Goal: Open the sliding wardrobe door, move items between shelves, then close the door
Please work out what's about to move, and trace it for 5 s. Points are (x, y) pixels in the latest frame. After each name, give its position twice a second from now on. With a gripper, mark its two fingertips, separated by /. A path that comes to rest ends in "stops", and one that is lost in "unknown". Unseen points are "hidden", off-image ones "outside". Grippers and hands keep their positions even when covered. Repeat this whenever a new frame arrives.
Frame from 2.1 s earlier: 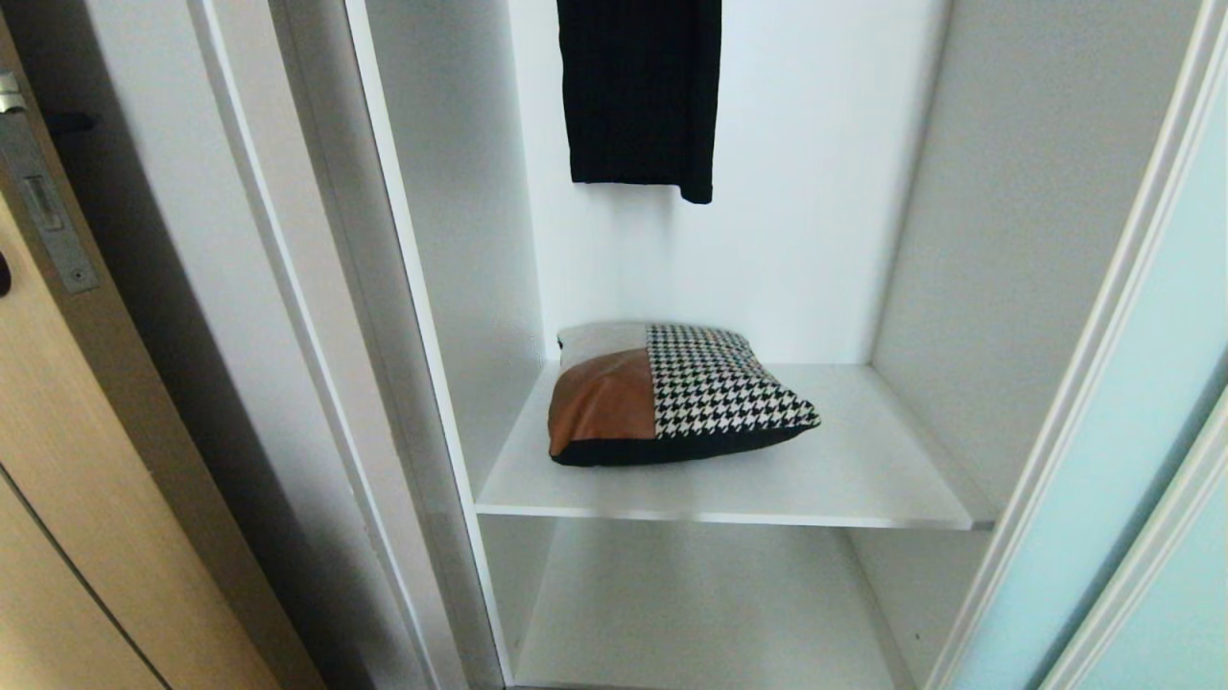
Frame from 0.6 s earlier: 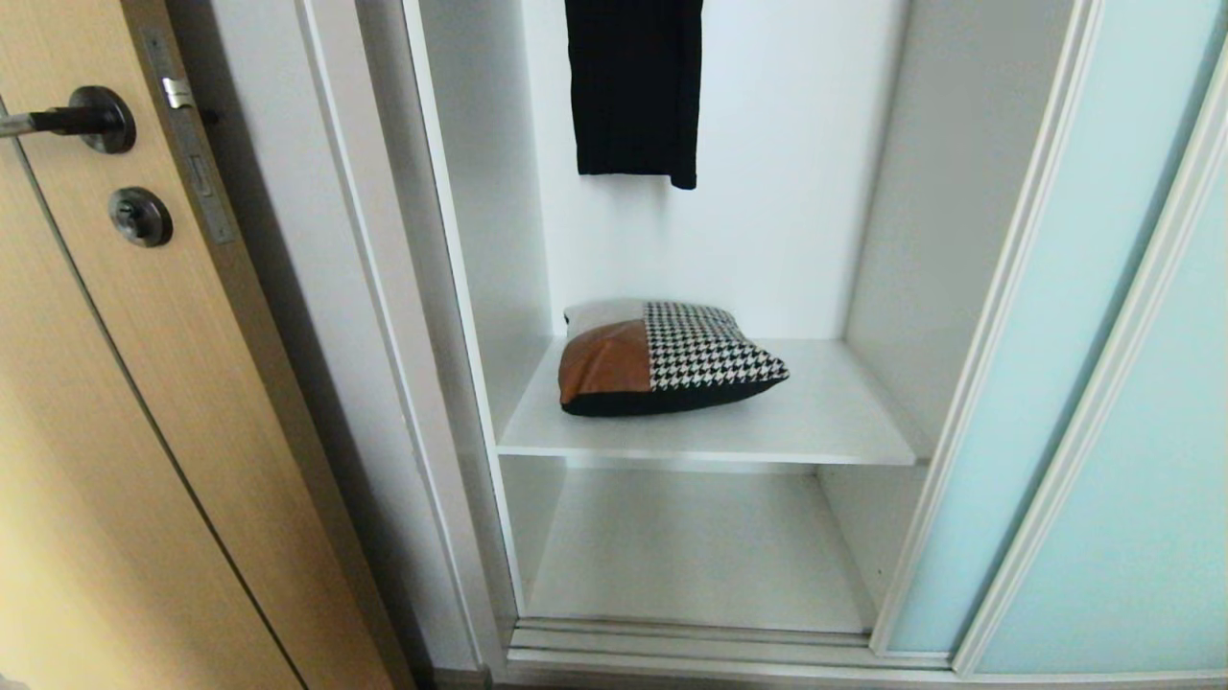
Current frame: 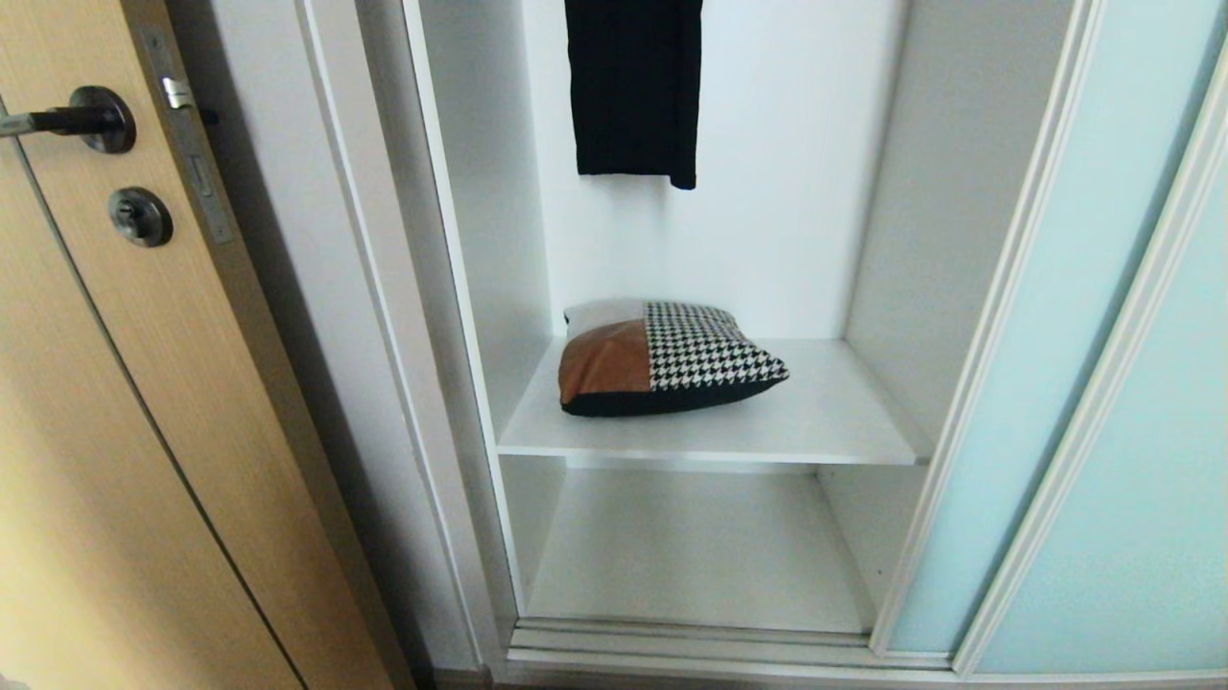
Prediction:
robot's right gripper: outside outside outside (1185, 521)/(1186, 520) outside outside outside outside outside outside outside

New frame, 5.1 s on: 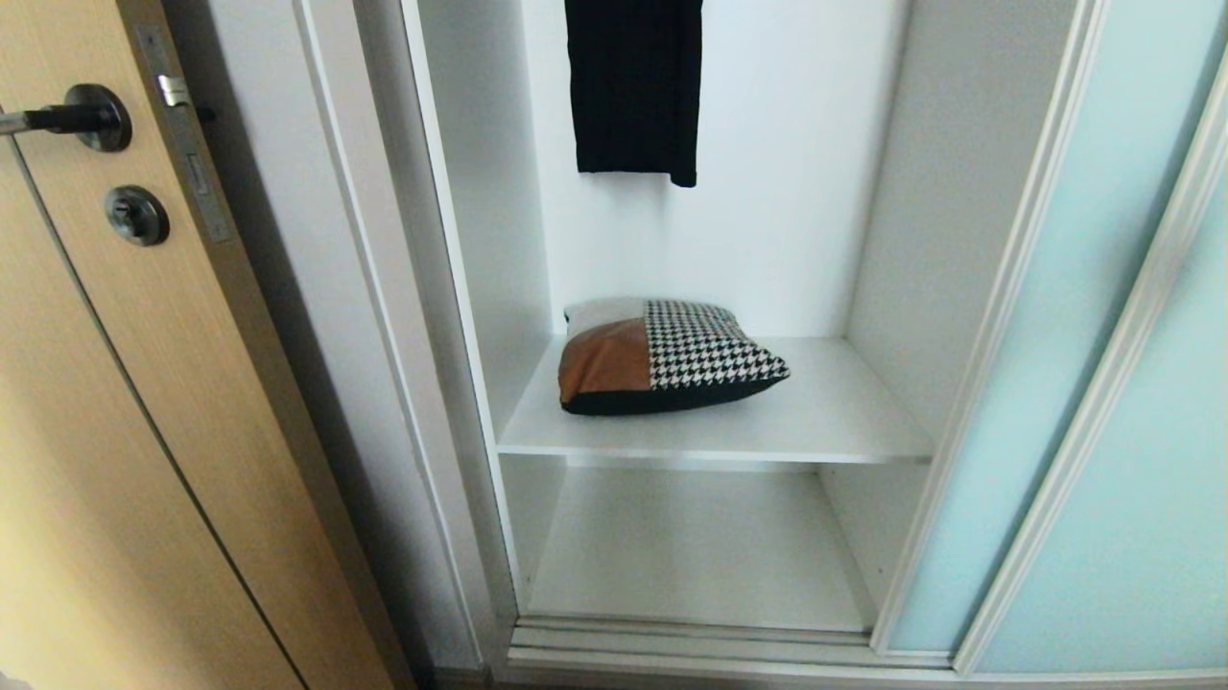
robot's right gripper: outside outside outside (1221, 301)/(1222, 301) (1199, 301)/(1200, 302) (1188, 297)/(1189, 298) (1187, 297)/(1188, 297) (1183, 299)/(1184, 299) (1168, 308)/(1169, 308) (1159, 309)/(1160, 309) (1142, 310)/(1143, 311)

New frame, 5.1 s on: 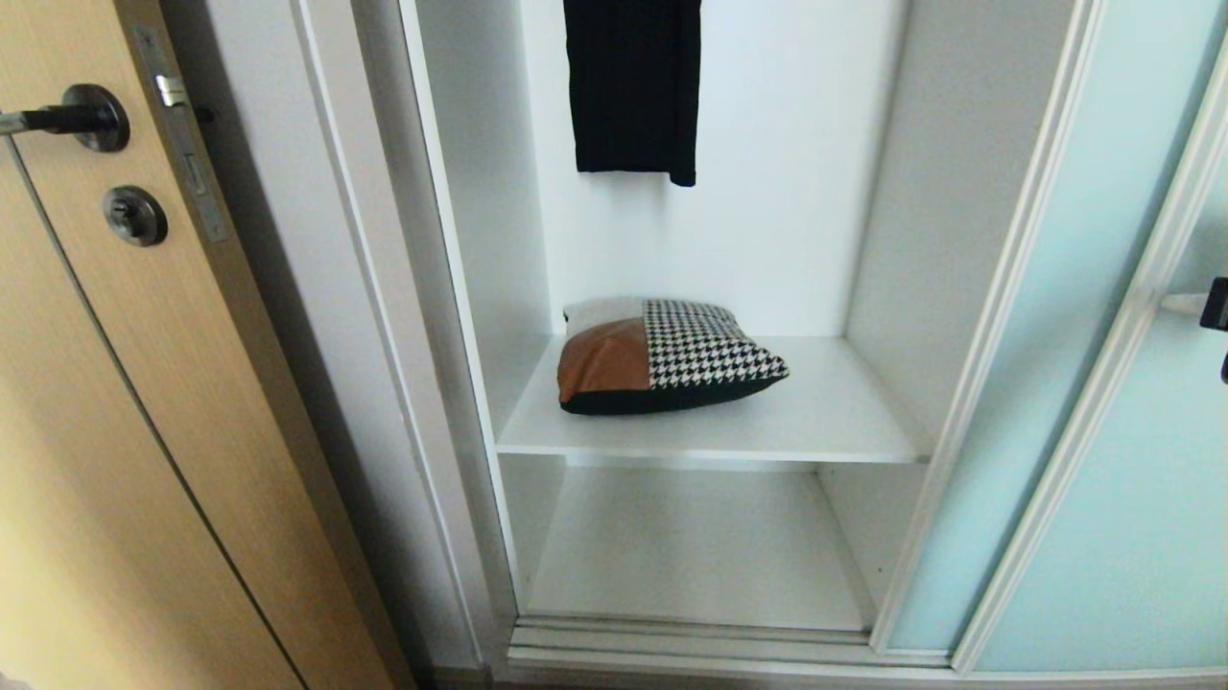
light blue sliding wardrobe door: (1134, 479) (1124, 446) (1108, 409) (1086, 380) (1060, 368) (1042, 362) stops
robot's right gripper: (1138, 310)/(1139, 311) (1109, 312)/(1110, 312) (1038, 314)/(1039, 314) (969, 317)/(970, 317) (1051, 314)/(1053, 314) (1181, 377)/(1182, 377) outside outside (1072, 287)/(1073, 287) (965, 235)/(967, 235) (927, 248)/(929, 248)

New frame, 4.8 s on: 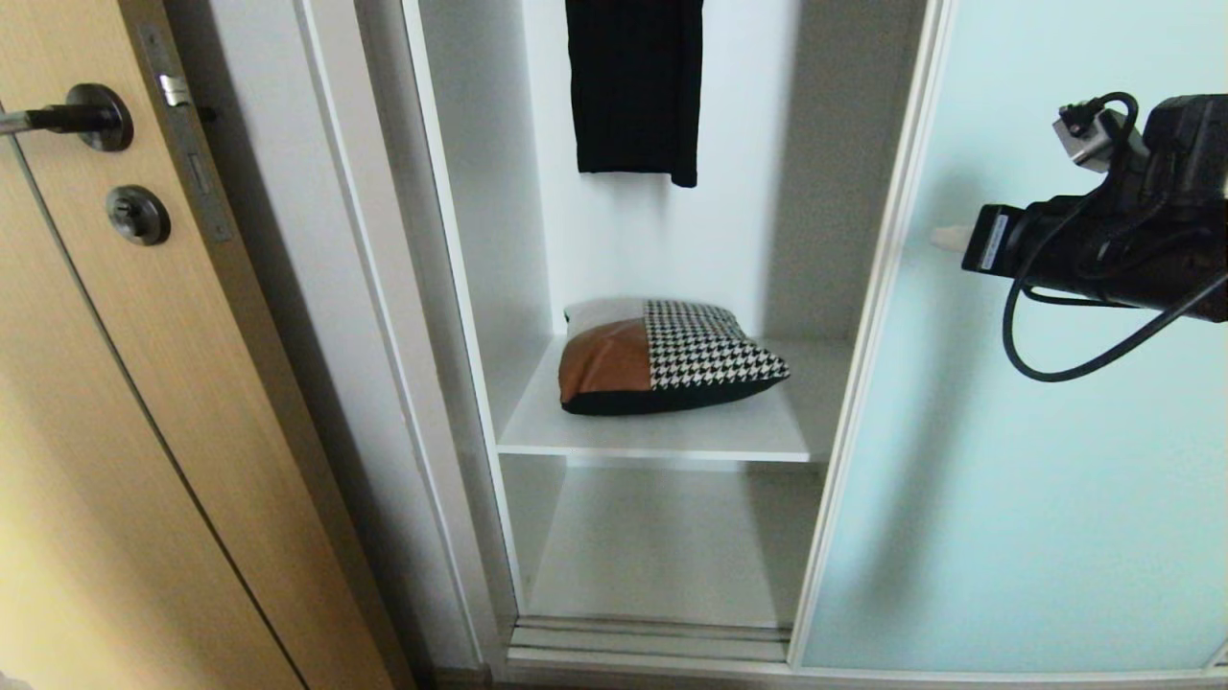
light blue sliding wardrobe door: (1042, 360) (1042, 360) (1041, 360) (1037, 360) (1024, 356) (1007, 351) (977, 340) (953, 330) (943, 327) stops
robot's right gripper: (939, 243)/(940, 244) (926, 256)/(927, 256) (918, 267)/(919, 267) (906, 270)/(907, 271) (875, 277)/(876, 277) (810, 288)/(811, 288) (786, 298)/(787, 298) (939, 270)/(940, 270) outside outside outside

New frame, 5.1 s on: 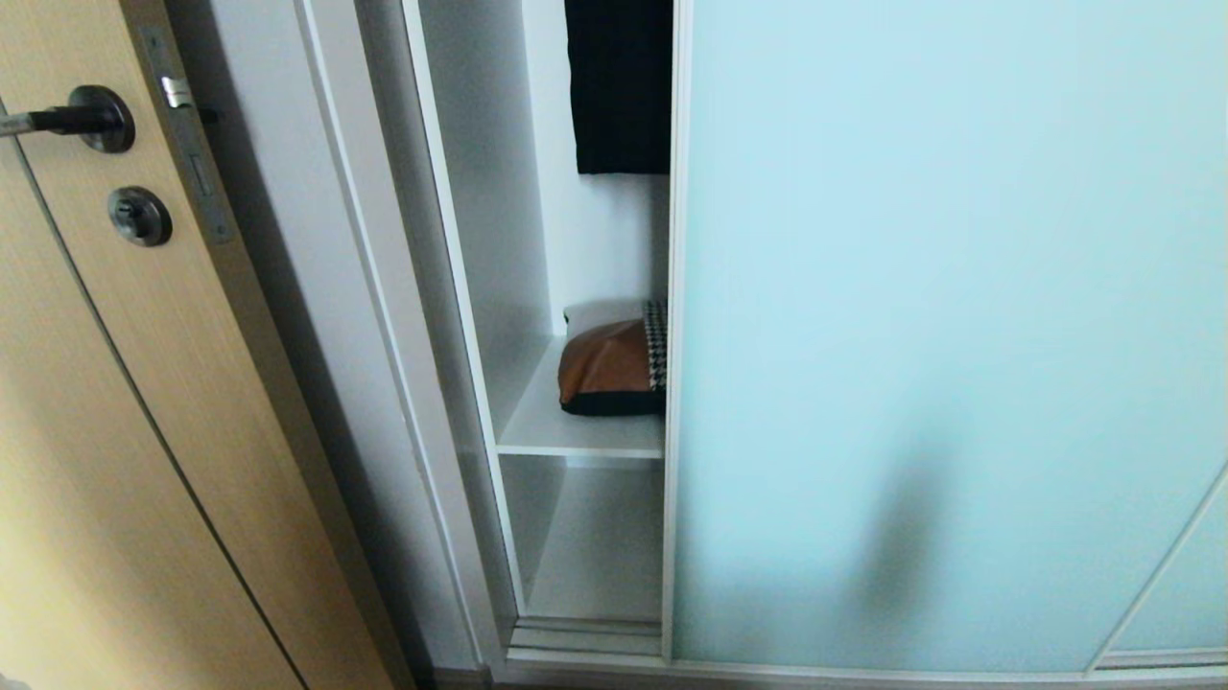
robot's left gripper: outside outside outside outside outside (235, 208)/(237, 208) (475, 224)/(476, 224) (576, 309)/(577, 310) (626, 328)/(628, 328) (644, 355)/(645, 355) (667, 364)/(668, 364)

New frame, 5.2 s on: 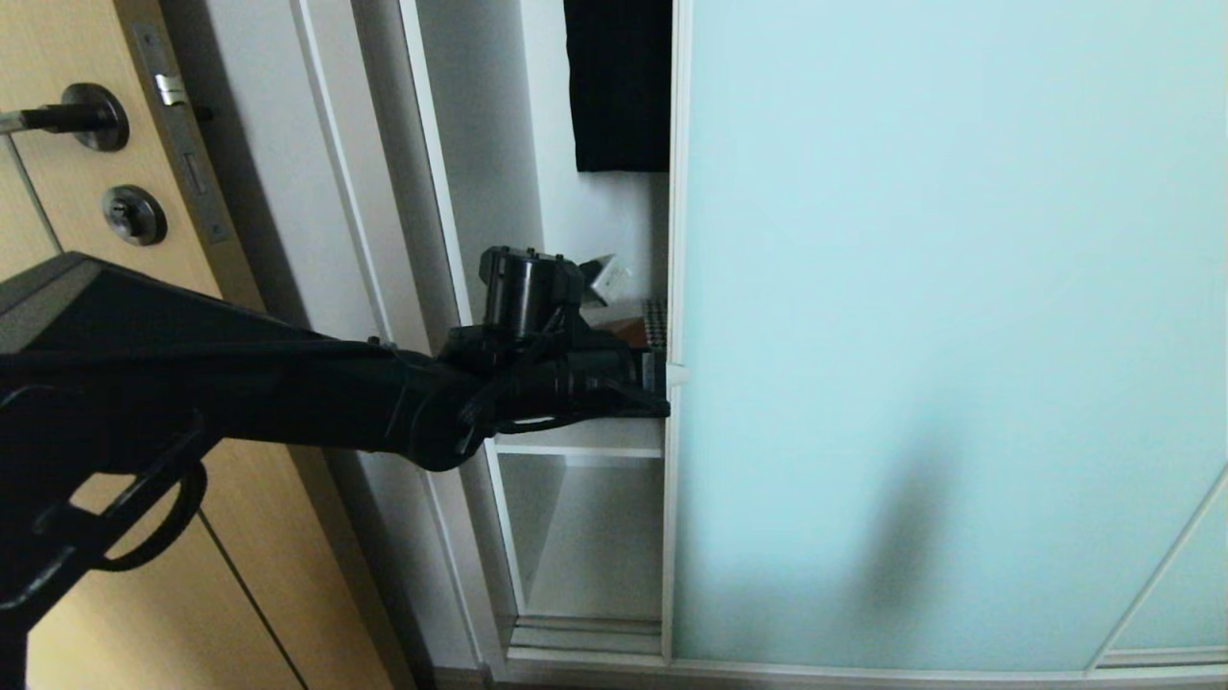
light blue sliding wardrobe door: (936, 326) (936, 326) (936, 326) (936, 326) (935, 325) (928, 323) (900, 315) (866, 307) (838, 300) (820, 296) (806, 293)
robot's left gripper: (671, 369)/(672, 369) (666, 360)/(667, 360) (664, 351)/(665, 351) (662, 348)/(663, 348) (658, 338)/(659, 338) (629, 335)/(631, 335) (595, 330)/(596, 330) (563, 319)/(564, 319) (561, 303)/(562, 302) (548, 305)/(549, 305) (531, 309)/(532, 309)

